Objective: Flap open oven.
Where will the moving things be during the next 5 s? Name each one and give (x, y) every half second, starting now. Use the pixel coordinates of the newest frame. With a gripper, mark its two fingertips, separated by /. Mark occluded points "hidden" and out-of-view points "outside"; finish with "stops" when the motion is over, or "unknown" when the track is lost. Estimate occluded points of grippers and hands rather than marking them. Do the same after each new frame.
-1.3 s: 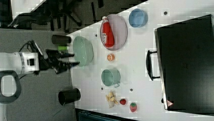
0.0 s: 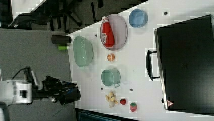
blue oven door with black handle: (156, 65) (156, 65) (156, 65) (156, 65) (156, 65) (156, 65) (155, 65) (155, 65) (153, 64) stops
robot gripper: (77, 84)/(78, 88) (91, 78)/(93, 81) (115, 73)/(118, 75) (136, 70)/(139, 71) (148, 69)/(151, 69) (153, 69)/(155, 68) (151, 68)/(154, 67) (150, 66)/(152, 66) (148, 66)/(149, 66) (144, 66)/(146, 66) (140, 65)/(142, 66)

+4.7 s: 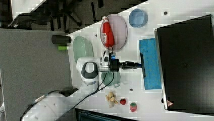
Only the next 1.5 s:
robot gripper: (143, 66)/(144, 66) (133, 63)/(134, 64) (116, 57)/(118, 59) (106, 54)/(108, 56)

